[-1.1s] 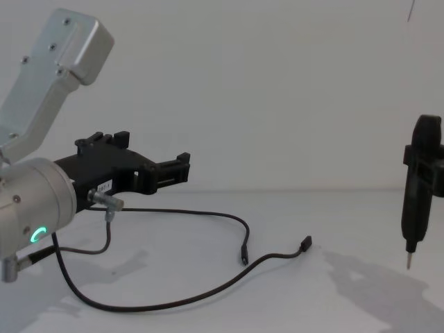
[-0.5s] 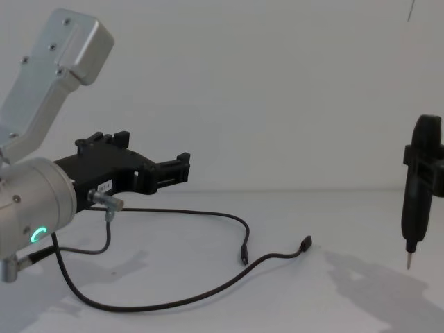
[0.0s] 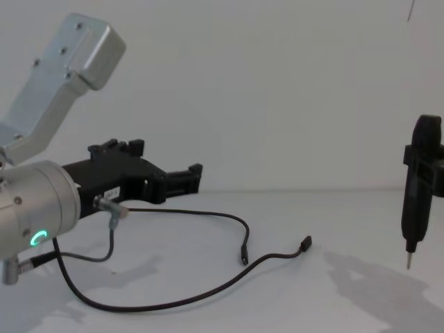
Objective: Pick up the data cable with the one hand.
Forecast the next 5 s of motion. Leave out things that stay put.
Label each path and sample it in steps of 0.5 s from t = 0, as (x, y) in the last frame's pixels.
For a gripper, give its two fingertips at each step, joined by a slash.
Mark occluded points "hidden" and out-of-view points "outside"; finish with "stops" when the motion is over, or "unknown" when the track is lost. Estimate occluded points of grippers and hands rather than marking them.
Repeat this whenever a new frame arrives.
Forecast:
black data cable: (170, 259) (170, 259) (170, 259) (170, 259) (170, 259) (171, 259) (173, 259) (174, 257) (161, 253) (156, 253) (154, 253)
black voltage tester pen: (420, 185) (420, 185) (420, 185) (420, 185) (420, 185) (420, 185) (420, 185) (420, 185) (419, 182) (401, 137) (365, 102)
left gripper: (138, 148)/(197, 179) (177, 195)/(228, 235) (197, 219)/(249, 255) (216, 242)/(269, 275) (236, 257)/(284, 284) (254, 264)/(287, 281) (271, 263)/(277, 268) (263, 248)/(269, 254) (226, 242)/(233, 250) (214, 243)/(220, 251) (210, 243)/(216, 252)
right gripper: (407, 155)/(427, 154) (407, 155)/(427, 154) (407, 155)/(427, 154) (407, 155)/(427, 154) (407, 155)/(427, 154) (407, 155)/(427, 154) (407, 155)/(427, 154) (407, 155)/(427, 154) (407, 153)/(427, 151) (392, 107)/(412, 108) (361, 68)/(379, 71)

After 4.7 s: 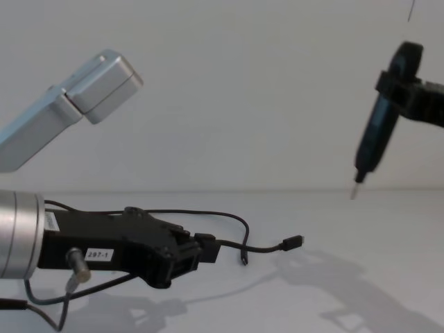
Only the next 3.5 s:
black voltage tester pen: (386, 114) (350, 94) (343, 118) (338, 141) (336, 155) (331, 166) (329, 169) (329, 169)
right gripper: (381, 82)/(400, 84) (348, 59)/(365, 62) (339, 85)/(355, 87) (332, 108)/(349, 110) (329, 124)/(346, 126) (324, 136)/(341, 137) stops

